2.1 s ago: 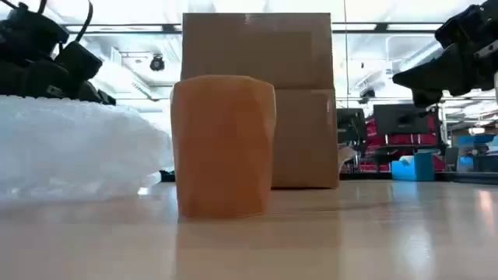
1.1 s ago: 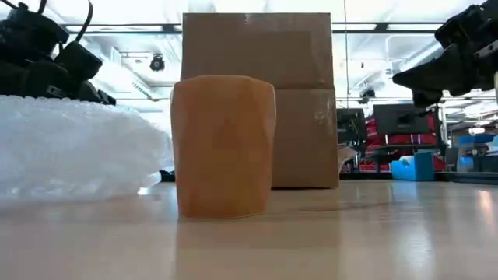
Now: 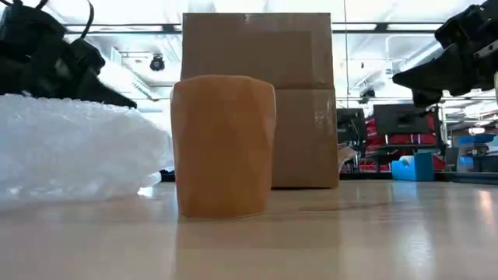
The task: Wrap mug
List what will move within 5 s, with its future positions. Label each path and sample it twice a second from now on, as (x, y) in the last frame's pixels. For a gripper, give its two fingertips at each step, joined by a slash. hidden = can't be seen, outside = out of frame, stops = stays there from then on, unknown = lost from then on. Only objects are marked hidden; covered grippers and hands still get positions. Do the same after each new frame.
clear bubble wrap sheet: (78, 149) (78, 149) (78, 149) (82, 149) (86, 148) (95, 135) (105, 120) (107, 116) (95, 124) (93, 123) (104, 115)
brown cardboard box: (259, 101) (259, 101) (259, 101) (259, 101) (259, 101) (267, 101) (277, 100) (285, 99) (281, 101) (266, 106) (266, 106)
left gripper: (136, 105)/(130, 107) (97, 108)/(91, 108) (58, 111)/(52, 109) (71, 118)/(64, 117) (95, 127)/(88, 127) (148, 90)/(139, 92) (207, 43)/(196, 47) (220, 29)/(209, 34) (165, 45)/(156, 49) (166, 44)/(158, 48) (196, 34)/(187, 38)
right gripper: (393, 76)/(395, 82) (391, 64)/(393, 69) (389, 51)/(391, 57) (390, 53)/(391, 58) (390, 57)/(392, 63) (359, 45)/(361, 51) (321, 30)/(323, 36) (279, 43)/(283, 49) (243, 99)/(252, 104) (207, 96)/(217, 101) (207, 55)/(216, 61)

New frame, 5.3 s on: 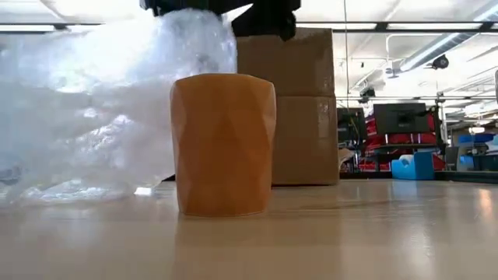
clear bubble wrap sheet: (111, 111) (135, 114) (162, 122) (179, 123) (214, 142) (253, 154) (257, 157) (249, 169) (249, 167) (257, 161) (256, 162)
left gripper: (214, 28)/(205, 33) (189, 34)/(179, 39) (169, 67)/(158, 72) (142, 120)/(134, 121) (138, 108)/(133, 110) (177, 75)/(173, 80) (153, 184)/(147, 185) (121, 182)/(112, 184) (124, 192)/(116, 193) (107, 195)/(99, 195) (141, 141)/(134, 144)
right gripper: (207, 31)/(216, 37) (261, 30)/(270, 36) (308, 38)/(318, 45) (338, 59)/(349, 65) (376, 104)/(387, 108) (391, 93)/(408, 93) (349, 76)/(366, 79) (328, 60)/(344, 58) (354, 153)/(380, 167) (421, 139)/(439, 146) (392, 98)/(401, 102)

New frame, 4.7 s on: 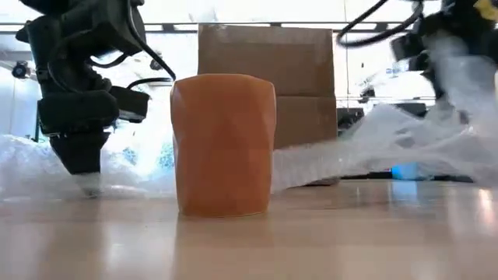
orange faceted mug: (223, 145) (223, 145) (223, 145) (223, 145) (223, 145) (237, 138) (254, 119) (249, 150) stops
clear bubble wrap sheet: (261, 158) (253, 165) (253, 165) (253, 166) (253, 166) (253, 166) (253, 168) (253, 170) (253, 170) (253, 170) (253, 163)
left gripper: (99, 195)/(89, 196) (169, 104)/(164, 109) (159, 112)/(153, 117) (148, 120)/(142, 125) (134, 99)/(128, 103) (129, 105)/(124, 109) (129, 105)/(124, 109) (129, 104)/(123, 109) (131, 103)/(124, 107) (137, 100)/(131, 105) (147, 94)/(141, 99)
right gripper: (451, 122)/(465, 124) (353, 82)/(359, 86) (327, 72)/(333, 77) (301, 63)/(306, 68) (246, 89)/(258, 94) (238, 93)/(252, 96) (261, 93)/(271, 95) (279, 117)/(288, 117) (360, 89)/(366, 84) (427, 149)/(444, 152) (406, 140)/(423, 144)

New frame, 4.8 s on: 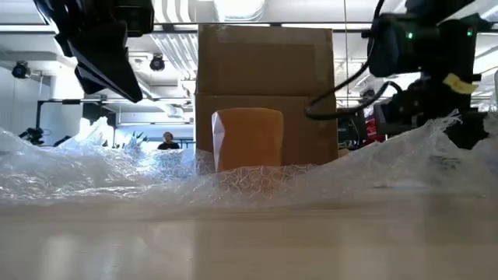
clear bubble wrap sheet: (253, 170) (253, 153) (253, 136) (243, 143) (241, 146) (237, 142) (210, 143) (197, 151) (201, 146) (205, 141) (201, 147)
left gripper: (142, 98)/(136, 103) (154, 88)/(149, 93) (166, 78)/(161, 83) (206, 83)/(201, 88) (240, 107)/(232, 112) (237, 111)/(230, 115) (240, 110)/(232, 114) (220, 81)/(213, 86) (230, 96)/(223, 100) (240, 110)/(232, 114) (223, 80)/(216, 85)
right gripper: (440, 166)/(459, 169) (355, 101)/(368, 106) (271, 37)/(276, 44) (233, 90)/(241, 96) (239, 102)/(246, 106) (318, 72)/(335, 78) (260, 64)/(270, 73) (250, 106)/(261, 110) (245, 79)/(262, 92) (240, 52)/(263, 74) (242, 86)/(258, 97)

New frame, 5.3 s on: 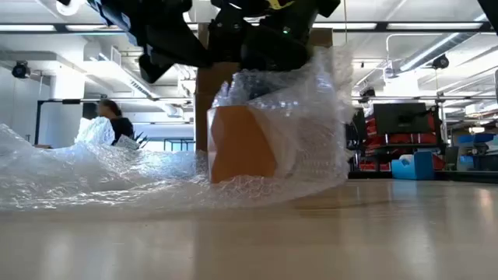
clear bubble wrap sheet: (199, 151) (203, 149) (208, 150) (212, 151) (209, 149) (203, 147) (198, 148) (192, 149) (195, 152) stops
left gripper: (212, 61)/(207, 68) (242, 107)/(234, 113) (241, 108)/(233, 113) (239, 109)/(232, 113) (237, 109)/(229, 113) (233, 97)/(226, 103) (231, 91)/(223, 97) (231, 104)/(223, 110) (233, 96)/(224, 102) (226, 82)/(216, 89) (239, 104)/(220, 113)
right gripper: (244, 107)/(255, 110) (237, 96)/(250, 103) (259, 96)/(275, 102) (281, 95)/(300, 101) (271, 91)/(288, 96) (250, 92)/(263, 96) (253, 83)/(265, 87) (254, 64)/(265, 70) (242, 79)/(254, 84) (263, 95)/(276, 99) (277, 85)/(292, 88)

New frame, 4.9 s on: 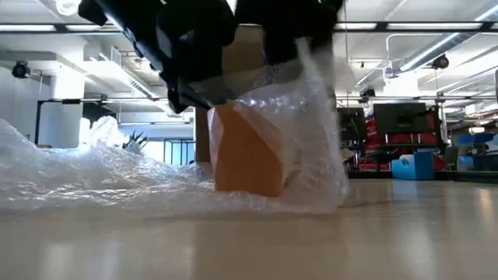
orange faceted mug: (247, 151) (250, 152) (247, 150) (254, 150) (259, 150) (259, 150) (260, 150) (274, 149) (276, 149) stops
clear bubble wrap sheet: (195, 154) (198, 153) (186, 158) (185, 158) (188, 157) (185, 159) (180, 162) (187, 163) (189, 162) (191, 162) (193, 162)
left gripper: (239, 104)/(219, 113) (241, 104)/(222, 113) (240, 104)/(222, 113) (247, 89)/(235, 95) (251, 105)/(233, 114) (251, 105)/(233, 113) (252, 103)/(236, 112) (265, 102)/(251, 111) (265, 96)/(254, 103) (266, 89)/(258, 96) (267, 84)/(261, 89)
right gripper: (268, 87)/(283, 90) (311, 78)/(329, 81) (266, 91)/(278, 96) (254, 98)/(267, 103) (260, 95)/(277, 99) (288, 88)/(307, 97) (261, 100)/(273, 105) (268, 101)/(280, 106) (271, 99)/(283, 104) (273, 97)/(285, 103) (275, 96)/(287, 102)

